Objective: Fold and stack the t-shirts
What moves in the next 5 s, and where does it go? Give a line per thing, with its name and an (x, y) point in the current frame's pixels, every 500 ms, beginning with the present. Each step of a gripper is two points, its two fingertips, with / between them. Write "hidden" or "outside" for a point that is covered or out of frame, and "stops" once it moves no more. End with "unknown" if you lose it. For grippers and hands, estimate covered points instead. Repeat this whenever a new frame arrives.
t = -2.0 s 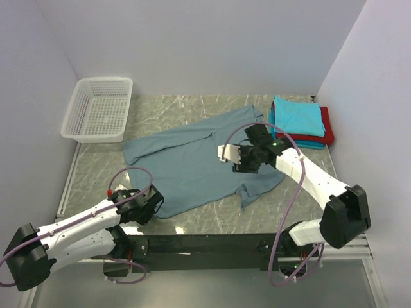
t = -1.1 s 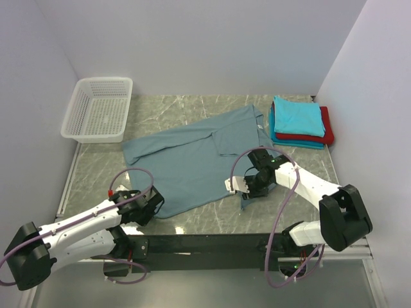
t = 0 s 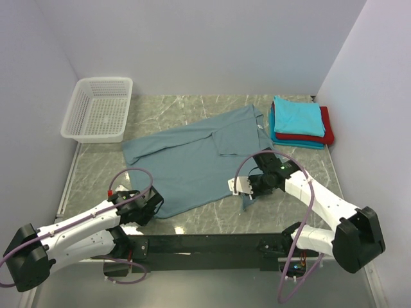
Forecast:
grey-blue t-shirt: (202, 162) (202, 162) (202, 160) (202, 157) (202, 153) (202, 151) stops
robot's left gripper: (151, 215)/(151, 215) (151, 214)/(151, 214) (151, 206)/(151, 206) (148, 198)/(148, 198) (139, 184)/(139, 184) (135, 177)/(135, 177) (136, 175)/(136, 175) (134, 174)/(134, 174) (134, 173)/(134, 173) (135, 167)/(135, 167) (135, 165)/(135, 165)
robot's right gripper: (254, 190)/(254, 190) (276, 182)/(276, 182) (277, 164)/(277, 164) (274, 145)/(274, 145) (270, 124)/(270, 124) (264, 113)/(264, 113) (255, 109)/(255, 109) (243, 106)/(243, 106) (239, 106)/(239, 106) (235, 101)/(235, 101) (232, 96)/(232, 96)

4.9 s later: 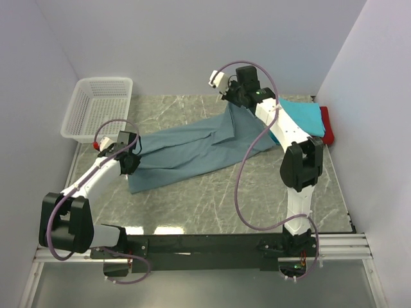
robot's left gripper: (135, 165)/(135, 165) (135, 162)/(135, 162) (134, 162)/(134, 162) (133, 166)/(133, 166) (134, 166)/(134, 166) (130, 165)/(130, 165) (124, 176)/(124, 176) (123, 176)/(123, 176) (126, 173)/(126, 173) (129, 173)/(129, 173) (129, 171)/(129, 171)
robot's right gripper: (232, 95)/(232, 95) (235, 109)/(235, 109) (252, 109)/(252, 109) (261, 127)/(261, 127) (271, 141)/(271, 141) (272, 156)/(272, 156) (269, 161)/(269, 161) (268, 162)/(268, 162) (262, 152)/(262, 152) (256, 133)/(256, 133) (265, 126)/(265, 126)

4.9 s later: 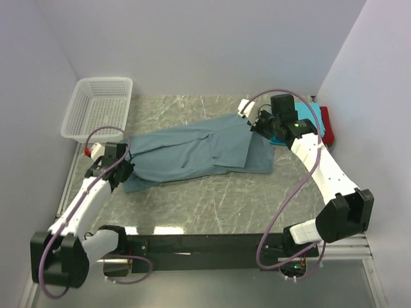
robot's left gripper: (129, 169)/(129, 169) (134, 185)/(134, 185) (131, 194)/(131, 194) (134, 199)/(134, 199) (137, 191)/(137, 191) (134, 178)/(134, 178) (131, 174)/(131, 174) stops
robot's right gripper: (257, 127)/(257, 127) (275, 144)/(275, 144) (281, 160)/(281, 160) (281, 162)/(281, 162) (271, 151)/(271, 151) (262, 127)/(262, 127) (258, 120)/(258, 120) (250, 116)/(250, 116) (246, 115)/(246, 115) (238, 110)/(238, 110) (233, 107)/(233, 107)

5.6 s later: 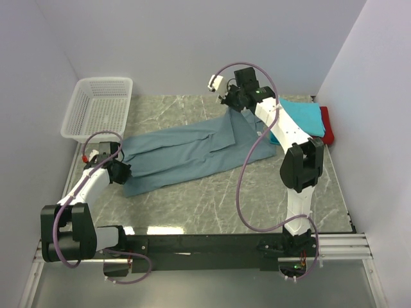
robot's left gripper: (129, 175)/(129, 175) (129, 175)/(129, 175) (128, 174)/(128, 174) (128, 172)/(128, 172) (121, 174)/(128, 163) (110, 143)/(126, 130) (114, 157)/(131, 146) (125, 178)/(135, 163) (134, 197)/(138, 183) (132, 195)/(133, 188) (129, 191)/(129, 191)
robot's right gripper: (230, 103)/(230, 103) (229, 106)/(229, 106) (230, 106)/(230, 106) (229, 107)/(229, 107) (224, 109)/(231, 98) (228, 127)/(232, 116) (211, 187)/(207, 174) (223, 175)/(223, 165) (255, 169)/(256, 159) (263, 166)/(265, 156) (269, 162)/(268, 151)

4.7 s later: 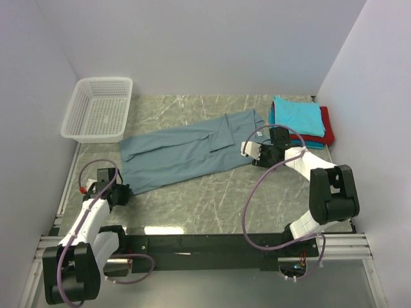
grey-blue t-shirt: (196, 153) (196, 152) (195, 152) (196, 155) (198, 160) stops
robot's left gripper: (131, 193)/(131, 193) (128, 190)/(128, 190) (127, 192)/(127, 192) (121, 190)/(121, 190) (125, 195)/(125, 190) (124, 179)/(129, 167) (121, 158)/(134, 151) stops
robot's right gripper: (265, 164)/(266, 154) (267, 158)/(266, 148) (266, 161)/(265, 156) (269, 160)/(269, 160) (274, 182)/(274, 178) (248, 162)/(247, 152) (234, 164)/(233, 156) (233, 163)/(233, 159) (230, 153)/(230, 153) (198, 145)/(197, 133) (221, 153)/(222, 140)

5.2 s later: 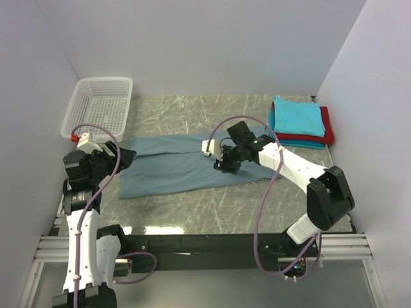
grey-blue t-shirt: (198, 162) (198, 162) (198, 162) (198, 162) (194, 157) (181, 150) (171, 145) (171, 145) (172, 146) (190, 160) (209, 173)
robot's left gripper: (122, 157)/(134, 152) (164, 150)/(175, 149) (209, 127)/(217, 132) (212, 131)/(219, 136) (212, 136)/(212, 136) (168, 113)/(170, 112) (138, 92)/(157, 90) (95, 147)/(118, 139) (90, 147)/(114, 139) (92, 146)/(116, 139) (134, 139)/(153, 138)
robot's right gripper: (222, 172)/(222, 160) (239, 150)/(244, 141) (250, 144)/(256, 135) (251, 145)/(256, 136) (250, 145)/(256, 137) (250, 148)/(255, 140) (217, 184)/(215, 165) (162, 192)/(154, 178) (154, 185)/(152, 181) (184, 191)/(184, 191) (247, 204)/(246, 202)

